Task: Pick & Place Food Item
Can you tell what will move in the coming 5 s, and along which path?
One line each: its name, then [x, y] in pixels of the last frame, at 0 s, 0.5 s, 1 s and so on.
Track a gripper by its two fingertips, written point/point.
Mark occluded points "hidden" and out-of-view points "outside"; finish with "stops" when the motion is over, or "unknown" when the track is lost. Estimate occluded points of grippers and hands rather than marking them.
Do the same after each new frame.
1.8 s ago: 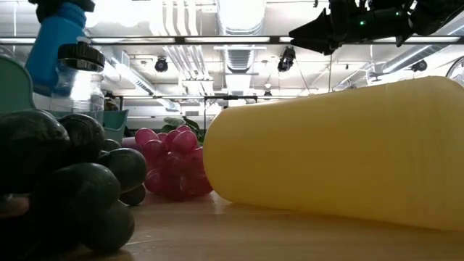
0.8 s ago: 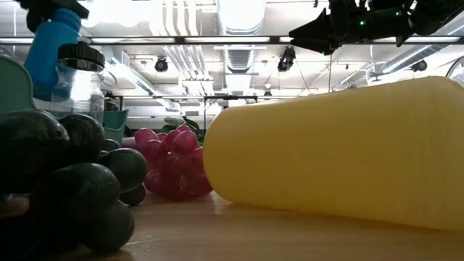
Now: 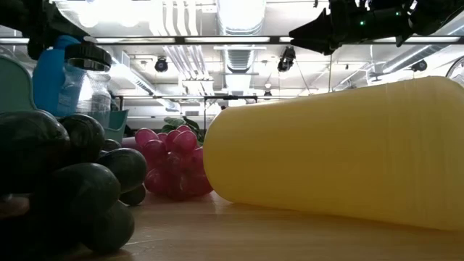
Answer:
blue bottle: [56, 80] [58, 86] [66, 95] [82, 109] [86, 112] stops
clear bottle with black cap: [83, 101] [95, 99] [93, 101] [97, 102] [100, 103] stops
teal plastic basket: [57, 138] [57, 138] [58, 138] [64, 141] stops
robot's left gripper: [92, 37]/[92, 35] [96, 44]/[97, 41] [102, 54]/[103, 52] [112, 64]/[113, 62] [114, 68]/[115, 67] [114, 70]/[115, 68] [114, 70]/[117, 64] [112, 55]/[114, 48] [104, 20]/[106, 11] outside outside

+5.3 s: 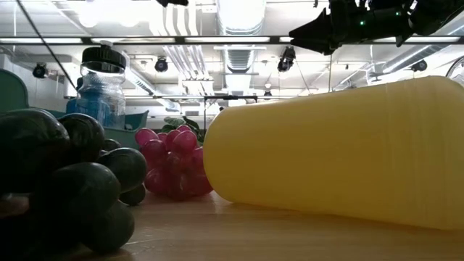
robot's left gripper: [190, 3]/outside [207, 44]/[198, 38] [207, 77]/[195, 72] [206, 105]/[193, 101] [197, 126]/[182, 124] [195, 138]/[180, 136] [194, 146]/[180, 147] [196, 150]/[182, 152] [194, 165]/[180, 167] [204, 129]/[192, 130] [198, 131]/[184, 132]

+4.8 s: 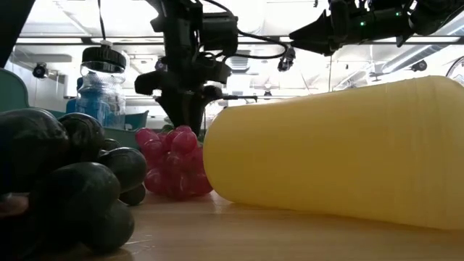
robot's left gripper: [196, 130]/[185, 130] [193, 132]/[177, 133] [198, 118]/[192, 120] [190, 102]/[191, 99] [173, 111]/[179, 108] [156, 123]/[163, 120] [154, 136]/[161, 134] [166, 136]/[171, 131] [173, 132]/[176, 126] [173, 129]/[173, 121] [169, 126]/[167, 117]

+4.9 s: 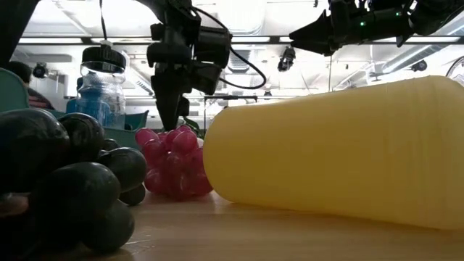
robot's left gripper: [170, 127]/[168, 117] [165, 124]/[161, 114] [172, 95]/[168, 85] [212, 76]/[215, 68] [175, 29]/[187, 19] outside [185, 4]/outside [182, 45]/[218, 25] [149, 83]/[184, 70] [143, 115]/[179, 105] [136, 133]/[172, 125]

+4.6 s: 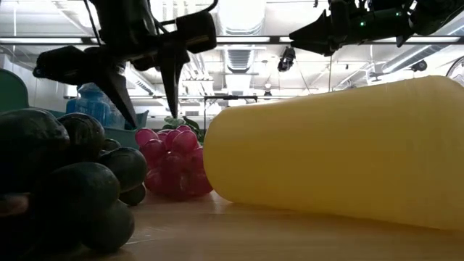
robot's left gripper: [142, 119]/[178, 109] [139, 135]/[175, 127] [146, 145]/[181, 137] [142, 150]/[176, 143] [127, 151]/[161, 147] [118, 148]/[153, 144] [124, 151]/[158, 147] [126, 159]/[159, 155] [129, 160]/[162, 155] [132, 158]/[165, 153] [135, 149]/[168, 143]

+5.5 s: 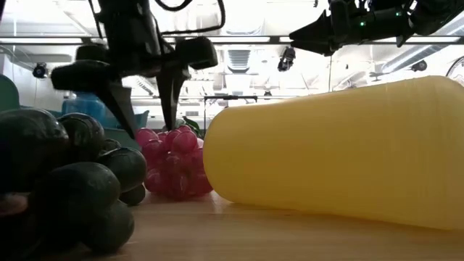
robot's left gripper: [142, 126]/[175, 120] [137, 148]/[174, 147] [126, 141]/[162, 143] [128, 147]/[163, 148] [131, 171]/[165, 170] [135, 172]/[168, 172] [141, 171]/[173, 171] [154, 167]/[185, 165] [157, 166]/[186, 164] [157, 166]/[186, 164] [161, 165]/[182, 164]

